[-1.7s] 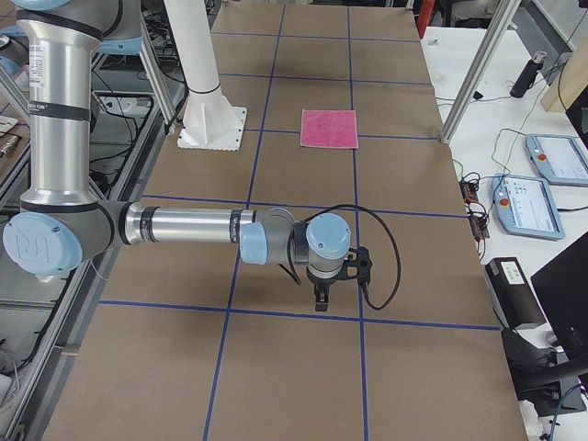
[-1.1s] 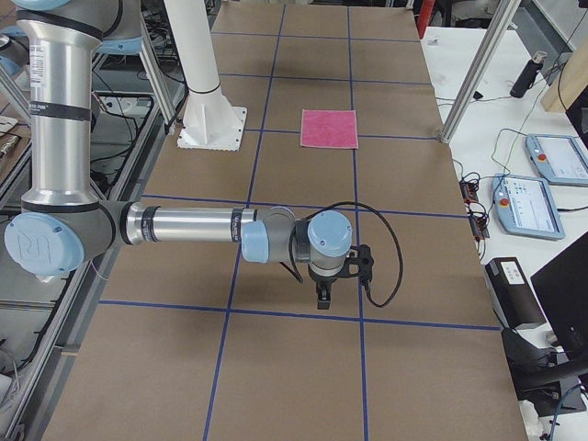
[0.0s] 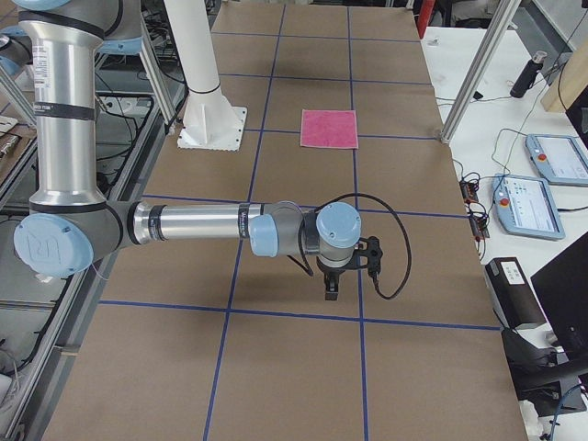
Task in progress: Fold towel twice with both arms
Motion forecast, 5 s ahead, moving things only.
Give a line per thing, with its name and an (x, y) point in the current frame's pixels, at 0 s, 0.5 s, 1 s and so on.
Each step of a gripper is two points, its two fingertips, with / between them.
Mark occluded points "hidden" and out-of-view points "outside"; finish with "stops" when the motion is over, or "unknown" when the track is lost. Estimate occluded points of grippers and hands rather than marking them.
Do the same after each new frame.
robot's left gripper: outside outside (356, 3)/(355, 12) (354, 24)/(355, 31) (341, 51)/(345, 57) (327, 74)/(334, 80) (315, 92)/(321, 99) (310, 102)/(315, 110) (306, 107)/(311, 115) stops
robot's right gripper: (331, 258)/(331, 290) (355, 234)/(353, 264) (368, 203)/(365, 230) (363, 187)/(361, 213) (358, 179)/(356, 203) (354, 173)/(353, 197) stops

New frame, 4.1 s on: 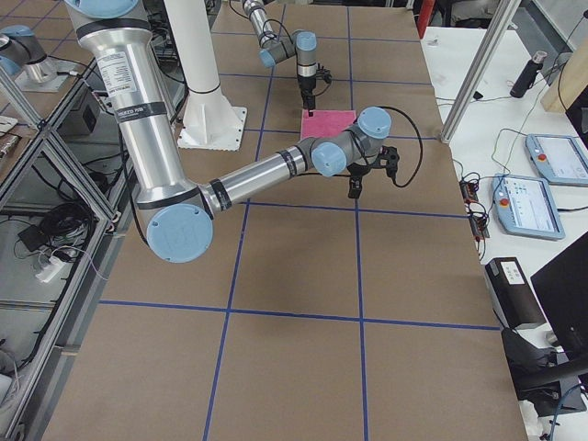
robot's left gripper: (306, 107)/(310, 115) (306, 108)/(310, 116) (305, 109)/(309, 116) (305, 109)/(309, 116) (305, 111)/(308, 116) (306, 113)/(307, 113) (306, 112)/(306, 112) (315, 110)/(315, 110) (331, 109)/(331, 109) stops
robot's right gripper: (352, 171)/(351, 195) (352, 171)/(351, 195) (352, 171)/(351, 195) (352, 171)/(351, 195) (352, 171)/(351, 195) (352, 171)/(351, 195) (352, 169)/(352, 193) (355, 154)/(354, 178) (351, 142)/(348, 165) (344, 134)/(341, 155) (342, 128)/(338, 148)

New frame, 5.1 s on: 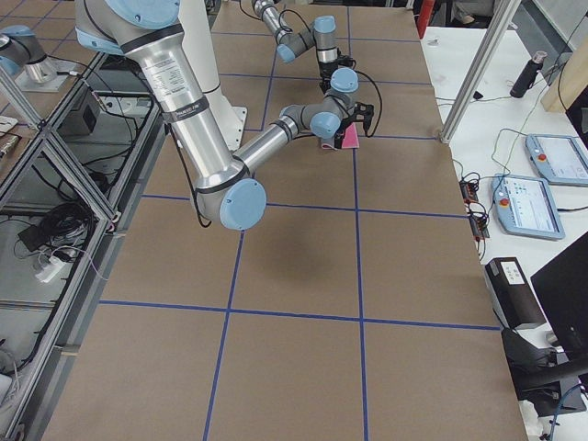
robot's left gripper: (332, 106)/(332, 106) (328, 104)/(328, 104) (328, 104)/(328, 104) (328, 104)/(328, 104) (328, 104)/(328, 104) (328, 104)/(328, 104) (328, 103)/(328, 103) (331, 100)/(331, 100) (336, 97)/(336, 97) (339, 98)/(339, 98) (342, 99)/(343, 99)
robot's right gripper: (343, 127)/(339, 147) (346, 124)/(342, 143) (342, 125)/(338, 144) (337, 130)/(333, 148) (336, 134)/(332, 149) (335, 134)/(332, 146) (335, 136)/(334, 142) (338, 137)/(338, 138) (343, 133)/(343, 133) (349, 130)/(349, 131) (354, 131)/(354, 131)

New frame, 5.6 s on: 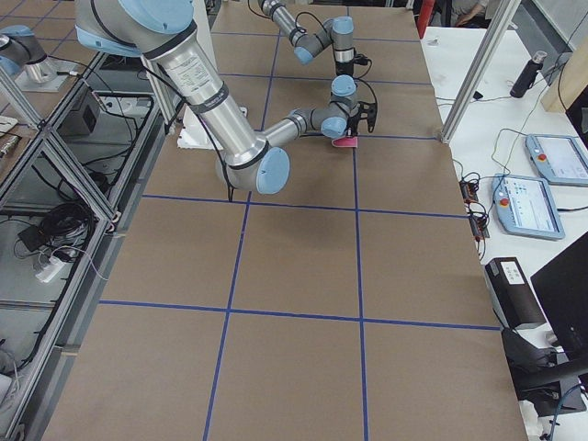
pink and grey towel: (345, 127) (345, 127) (345, 127) (345, 127) (345, 127) (345, 127) (345, 127) (345, 127) (345, 127) (345, 127) (331, 124)
robot's left gripper: (346, 102)/(346, 103) (346, 102)/(348, 103) (343, 96)/(356, 100) (345, 94)/(358, 98) (347, 92)/(361, 96) stops
robot's right gripper: (355, 133)/(355, 134) (356, 129)/(354, 137) (356, 124)/(352, 141) (357, 123)/(354, 140) (351, 126)/(349, 143) (348, 133)/(341, 149) (346, 128)/(338, 143) (343, 129)/(332, 142) (341, 133)/(334, 141) (338, 135)/(337, 135) (323, 127)/(323, 128)

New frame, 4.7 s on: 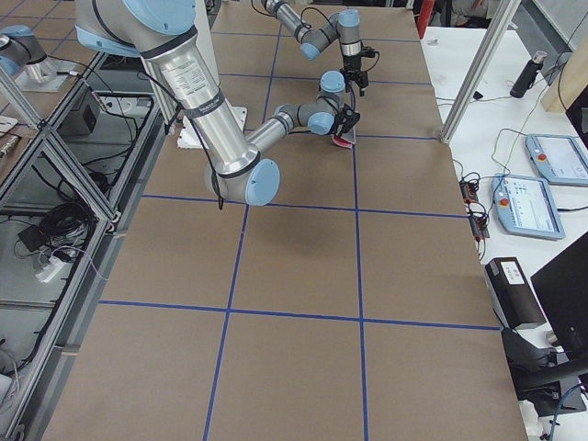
pink and grey towel: (342, 126) (323, 122) (308, 119) (304, 117) stops
robot's left gripper: (348, 92)/(361, 95) (349, 91)/(362, 95) (349, 90)/(362, 94) (349, 90)/(362, 94) (351, 87)/(362, 91) (341, 79)/(352, 82) (311, 84)/(324, 86) (279, 97)/(290, 101) (273, 103)/(282, 108) stops
robot's right gripper: (334, 132)/(334, 132) (310, 120)/(310, 120) (286, 104)/(286, 104) (286, 95)/(283, 100) (302, 79)/(291, 95) (335, 95)/(326, 114) (357, 118)/(351, 139) (360, 124)/(355, 145) stops

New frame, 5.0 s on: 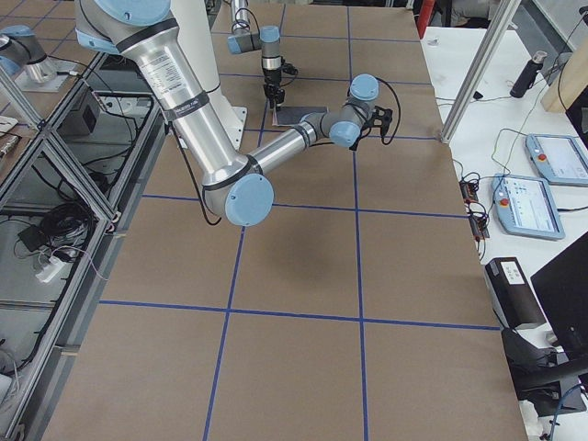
pink and grey towel: (301, 116) (302, 115) (303, 114) (305, 113) (313, 112) stops
robot's left gripper: (272, 107)/(278, 110) (274, 109)/(276, 110) (275, 103)/(275, 103) (295, 98)/(296, 98) (324, 101)/(324, 101) (329, 103)/(329, 103) (325, 107)/(332, 107) (326, 96)/(342, 95) (346, 67)/(361, 66) (360, 34)/(368, 40) (357, 11)/(359, 21)
robot's right gripper: (360, 126)/(354, 147) (359, 126)/(353, 147) (358, 127)/(353, 147) (357, 127)/(351, 148) (357, 130)/(352, 150) (358, 131)/(353, 152) (358, 132)/(353, 152) (358, 130)/(353, 150) (370, 134)/(365, 154) (387, 163)/(388, 183) (390, 202)/(397, 224)

